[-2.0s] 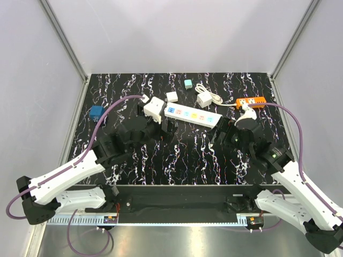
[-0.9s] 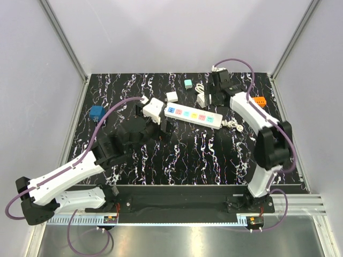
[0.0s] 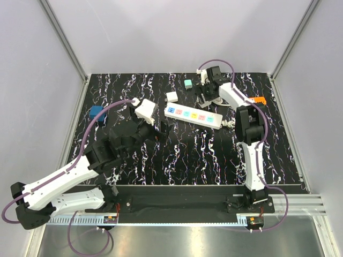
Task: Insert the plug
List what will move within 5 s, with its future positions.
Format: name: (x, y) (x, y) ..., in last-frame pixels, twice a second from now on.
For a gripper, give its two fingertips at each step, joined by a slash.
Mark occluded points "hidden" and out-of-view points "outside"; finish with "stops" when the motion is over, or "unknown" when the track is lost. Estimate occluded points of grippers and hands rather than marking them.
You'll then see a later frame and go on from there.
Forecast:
white cube socket adapter: (204, 100) hidden (200, 86) (195, 106) (192, 109) (191, 112) (189, 113) (184, 121) (184, 140) (183, 146) (183, 149)
robot's left gripper: (152, 114)/(172, 124) (151, 112)/(169, 119) (153, 111)/(168, 113) (171, 111)/(167, 106) (183, 118)/(173, 114) (191, 119)/(184, 114) (191, 116)/(185, 110) (184, 120)/(184, 120) (181, 135)/(182, 143) (181, 140)/(181, 149) (181, 144)/(180, 153)
robot's right gripper: (201, 102)/(212, 97) (204, 92)/(214, 88) (197, 95)/(208, 87) (195, 118)/(202, 103) (193, 120)/(199, 103) (191, 122)/(197, 106) (190, 124)/(197, 106) (190, 137)/(197, 124) (189, 139)/(196, 130) (186, 149)/(189, 143) (185, 153)/(188, 148)

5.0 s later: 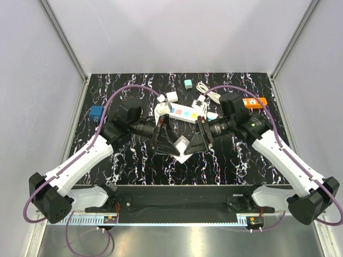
white cube socket adapter: (183, 149) (184, 150) (191, 139) (201, 126) (207, 119) (210, 115) stops
robot's left gripper: (181, 144)/(180, 153) (182, 144)/(182, 154) (152, 108)/(169, 114) (136, 113)/(155, 116) stops
robot's right gripper: (185, 153)/(187, 148) (182, 153)/(184, 148) (185, 140)/(195, 138) (200, 115)/(211, 118) (206, 111)/(218, 116) (207, 112)/(218, 116) (206, 112)/(217, 117) stops

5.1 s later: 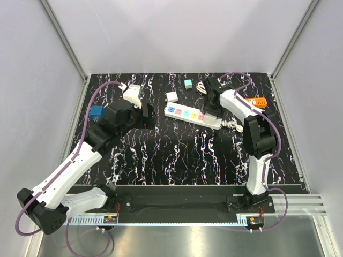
flat white charger plug: (172, 97) (172, 97) (172, 97) (172, 97) (172, 97) (172, 97) (173, 97) hidden (169, 84) (169, 106) (170, 116)
robot's left gripper: (138, 112)/(157, 116) (138, 112)/(157, 116) (138, 112)/(157, 116) (140, 113)/(159, 117) (136, 113)/(156, 116) (136, 112)/(155, 115) (138, 113)/(157, 116) (138, 112)/(157, 114) (135, 111)/(151, 109) (146, 107)/(157, 106) (154, 115)/(164, 112)
robot's right gripper: (206, 115)/(217, 118) (206, 116)/(217, 119) (204, 115)/(221, 118) (204, 108)/(221, 110) (184, 87)/(198, 89) (172, 94)/(186, 95) (168, 100)/(181, 98) (169, 99)/(178, 97) (168, 89)/(178, 86) (168, 121)/(176, 115) (170, 125)/(178, 119)

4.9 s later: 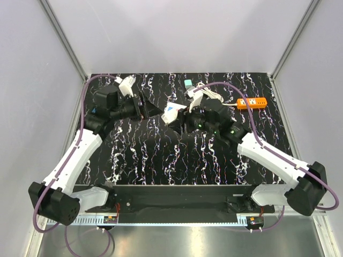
flat white charger plug: (170, 116) (170, 117) (171, 119) (176, 126) (173, 126) (174, 126) (176, 126) (178, 126) (175, 130) (172, 131) (172, 131)
robot's left gripper: (152, 113)/(162, 111) (161, 117)/(167, 113) (166, 118)/(168, 116) (171, 126)/(171, 124) (167, 123)/(164, 121) (170, 124)/(168, 121) (174, 123)/(168, 116) (161, 96)/(162, 100) (165, 122)/(169, 127) (170, 129)/(174, 131) (174, 129)/(174, 129)
robot's right gripper: (169, 125)/(178, 119) (169, 125)/(178, 119) (168, 126)/(177, 120) (182, 134)/(192, 116) (185, 134)/(189, 114) (178, 129)/(181, 115) (175, 126)/(175, 119) (179, 130)/(182, 121) (175, 135)/(178, 127) (171, 136)/(174, 128) (170, 137)/(174, 129)

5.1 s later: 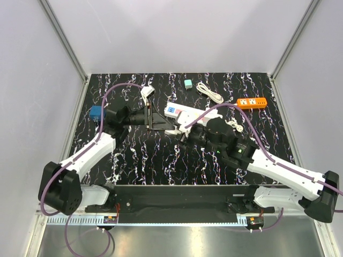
flat white charger plug: (173, 131) (180, 121) (200, 111) (238, 92) (247, 91) (246, 95) (247, 99) (250, 100) (248, 100) stops
robot's left gripper: (175, 128)/(174, 127) (177, 122)/(173, 118) (177, 120)/(177, 116) (151, 118)/(167, 121) (149, 124)/(166, 128) (150, 125)/(166, 129) stops
robot's right gripper: (169, 135)/(175, 125) (170, 127)/(175, 120) (193, 117)/(198, 113) (241, 86)/(249, 87) (242, 98)/(248, 98) (243, 100)/(249, 99) (243, 100)/(249, 100) (247, 101)/(253, 100) (244, 100)/(250, 100) stops

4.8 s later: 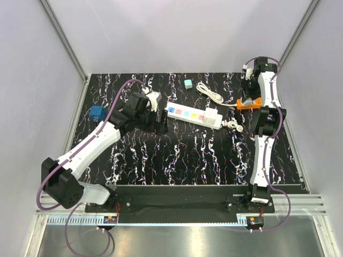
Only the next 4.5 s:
robot's left gripper: (152, 126)/(168, 131) (152, 126)/(168, 131) (152, 127)/(168, 131) (151, 126)/(168, 131) (144, 121)/(162, 126) (142, 121)/(160, 124) stops
robot's right gripper: (243, 101)/(248, 101) (241, 101)/(247, 100) (237, 100)/(246, 98) (235, 94)/(250, 91) (225, 72)/(241, 74) (192, 71)/(201, 75) (190, 72)/(198, 75) (187, 76)/(196, 79) (185, 76)/(194, 80) (182, 77)/(190, 81)

